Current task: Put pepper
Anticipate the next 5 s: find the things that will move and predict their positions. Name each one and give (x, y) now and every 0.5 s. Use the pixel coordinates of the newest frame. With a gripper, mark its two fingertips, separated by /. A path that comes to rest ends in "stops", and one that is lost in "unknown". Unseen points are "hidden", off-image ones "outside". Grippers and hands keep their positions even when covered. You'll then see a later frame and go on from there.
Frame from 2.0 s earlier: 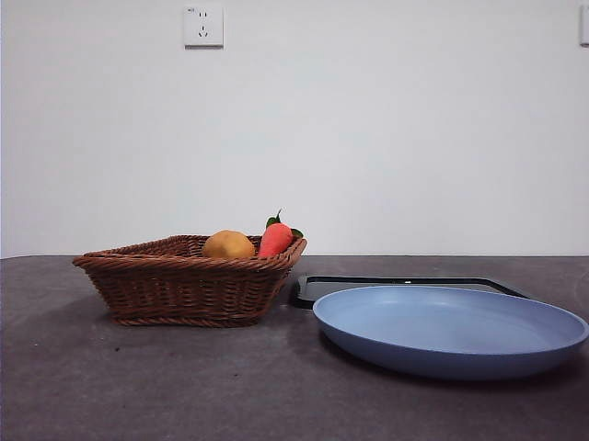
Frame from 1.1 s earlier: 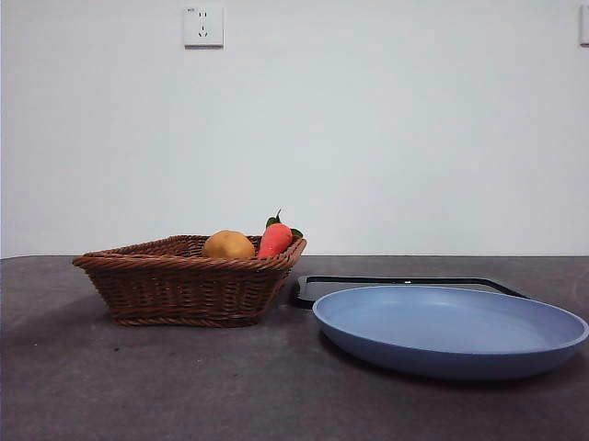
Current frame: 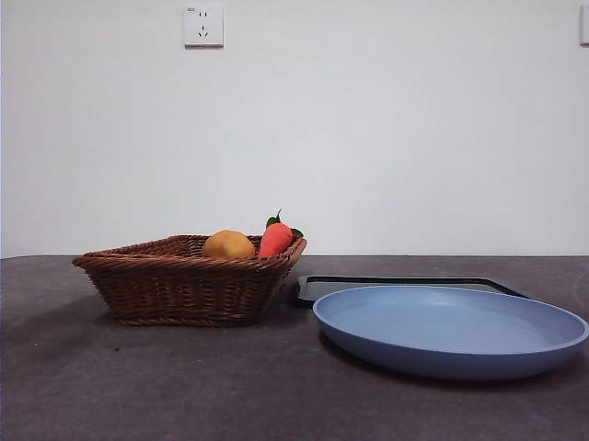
blue plate: (451, 332) (451, 332) (451, 332) (448, 313) (442, 264) (461, 159) (471, 112) (471, 108) (471, 108) (471, 108) (461, 167)
green pepper: hidden hidden hidden hidden hidden hidden hidden hidden hidden (201, 240) (228, 155)
left gripper: outside outside outside outside (0, 41)/(37, 17) (93, 115)/(140, 95) (172, 233)/(223, 229) (181, 286)/(234, 285) (190, 292)/(218, 292) (191, 249)/(220, 255) (215, 153)/(250, 162)
right gripper: outside (565, 105)/(587, 118) (527, 279)/(579, 295) (529, 292)/(565, 304) (527, 246)/(545, 255) (555, 145)/(566, 156) (570, 100)/(581, 112) (571, 96)/(582, 108) (571, 96)/(582, 108) (570, 96)/(581, 108) (557, 154)/(566, 164)

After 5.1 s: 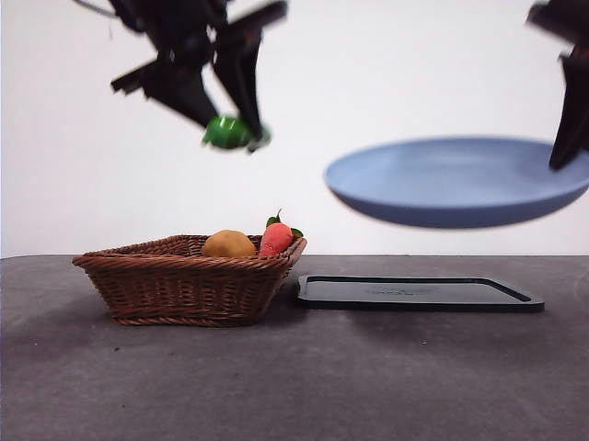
blue plate: (458, 182) (431, 224) (430, 230) (434, 227) (429, 228) (420, 250) (413, 275) stops
green pepper: (236, 133) (397, 140) (403, 217) (408, 216) (409, 218) (410, 245) (404, 271) stops
left gripper: (221, 131)/(258, 141) (378, 142)/(426, 142) (386, 217)/(425, 229) (371, 173)/(418, 169) (351, 97)/(400, 75) outside outside outside outside outside outside
right gripper: (553, 169)/(562, 178) (523, 221)/(532, 227) (523, 223)/(532, 230) (530, 223)/(539, 229) (521, 224)/(528, 232) (500, 249)/(505, 257) (485, 274)/(494, 285) (496, 194)/(519, 208) outside outside outside

